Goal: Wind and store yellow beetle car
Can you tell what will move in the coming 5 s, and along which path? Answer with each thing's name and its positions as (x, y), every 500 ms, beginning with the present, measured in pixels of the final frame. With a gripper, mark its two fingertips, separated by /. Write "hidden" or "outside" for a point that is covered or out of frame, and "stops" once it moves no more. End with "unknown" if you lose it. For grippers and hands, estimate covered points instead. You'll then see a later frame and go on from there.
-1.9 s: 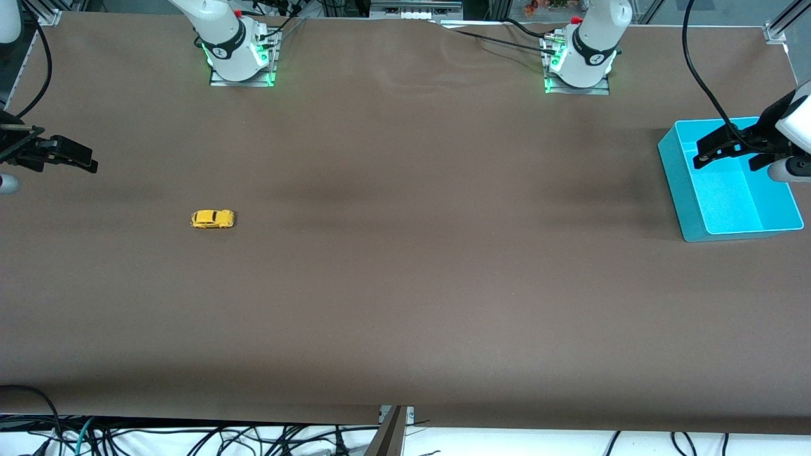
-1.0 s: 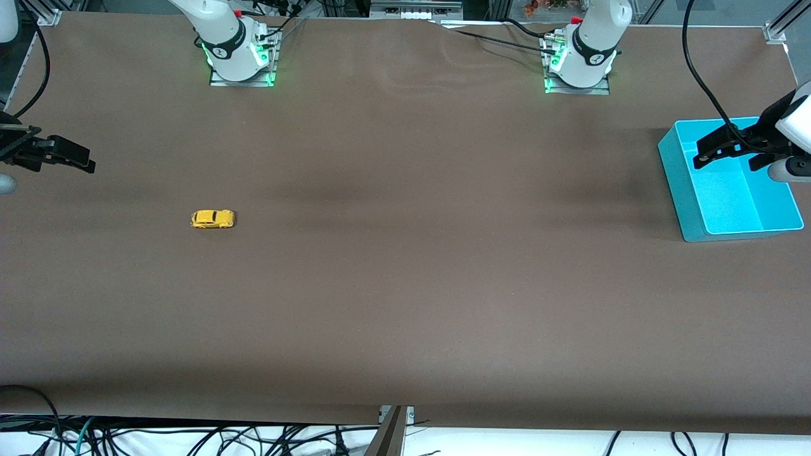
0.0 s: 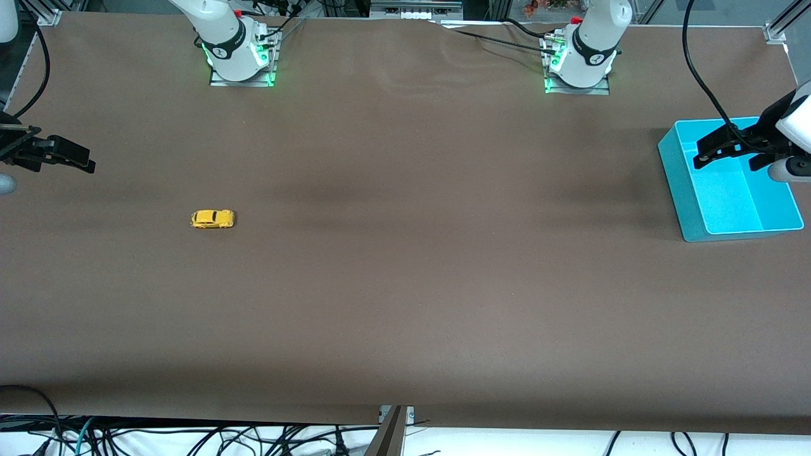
robot's right gripper: (42, 167)/(91, 168) (71, 172)/(120, 170) (128, 185)/(174, 178) (160, 206)/(198, 186) (185, 234)/(209, 205) (192, 244)/(207, 213) (198, 241)/(208, 211) (203, 239)/(208, 209) (206, 235)/(210, 206) (209, 229)/(210, 215) (207, 229)/(208, 215)

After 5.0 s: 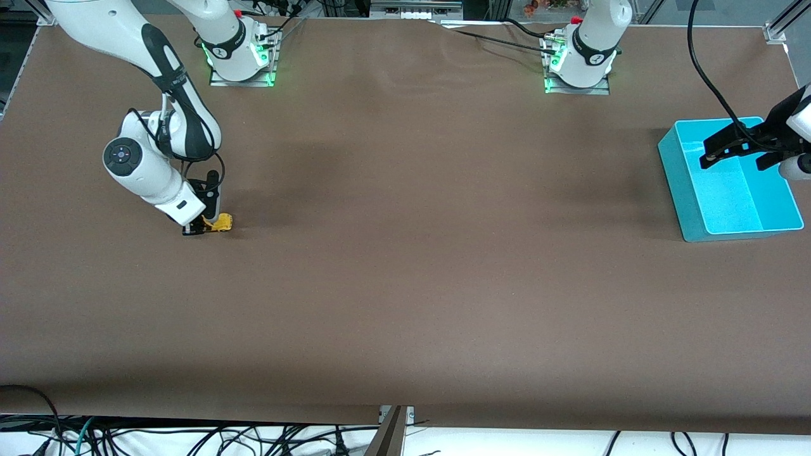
yellow beetle toy car: (212, 223) (179, 224) (161, 223) (219, 230) (325, 242) (437, 254) (547, 264) (594, 269) (631, 272) stops
robot's left gripper: (704, 163)/(755, 164) (704, 163)/(756, 164) (704, 163)/(756, 164) (704, 163)/(756, 164) (704, 163)/(756, 164) (704, 163)/(756, 164) (704, 163)/(756, 164) (705, 163)/(756, 164) (701, 166)/(752, 166) (680, 188)/(727, 188) (666, 198)/(710, 199)
robot's right gripper: (206, 229)/(208, 215) (173, 230)/(176, 216) (149, 229)/(153, 216) (157, 235)/(162, 209) (149, 241)/(156, 212) (145, 246)/(153, 216) (131, 256)/(145, 223) (129, 262)/(152, 228) (128, 249)/(161, 219) (128, 221)/(169, 204) (133, 199)/(176, 191)

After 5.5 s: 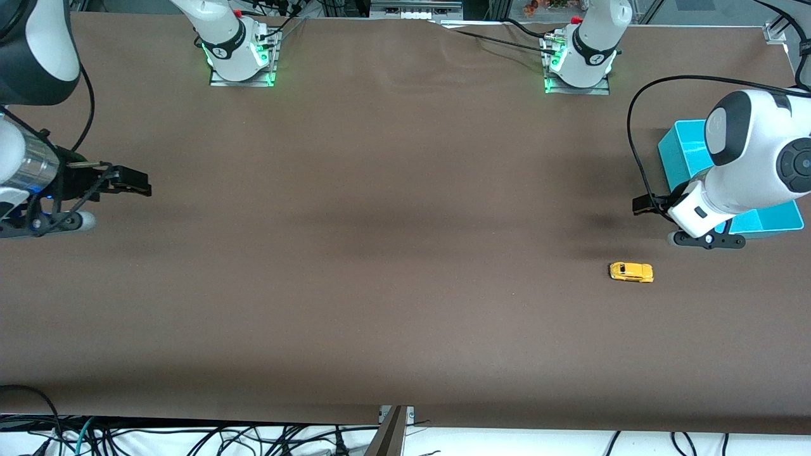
yellow beetle toy car: (631, 272) (631, 272) (631, 272) (631, 272) (631, 272) (634, 271) (636, 269) (647, 255) (681, 211) (716, 166) (713, 157)
robot's left gripper: (637, 210)/(677, 212) (644, 229)/(681, 244) (640, 237)/(664, 266) (634, 244)/(647, 276) (623, 247)/(630, 279) (626, 248)/(634, 280) (628, 257)/(633, 275) (633, 256)/(638, 274) (654, 215)/(659, 235) (712, 156)/(719, 175) (721, 132)/(727, 150)
robot's right gripper: (100, 196)/(147, 191) (62, 191)/(111, 191) (25, 166)/(78, 168) (35, 155)/(87, 157) stops

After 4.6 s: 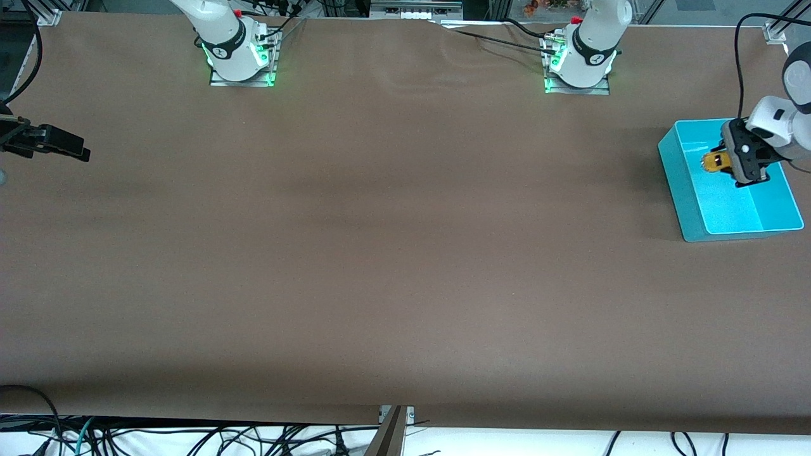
yellow beetle toy car: (720, 161) (713, 156) (706, 152) stops
robot's left gripper: (716, 152)/(723, 171) (718, 132)/(724, 149) (702, 144)/(707, 161) (692, 148)/(697, 164) (695, 145)/(706, 174) (718, 144)/(736, 175) (733, 143)/(765, 175) (683, 155)/(731, 176) (669, 156)/(724, 168) (669, 163)/(723, 163) (670, 168)/(723, 167)

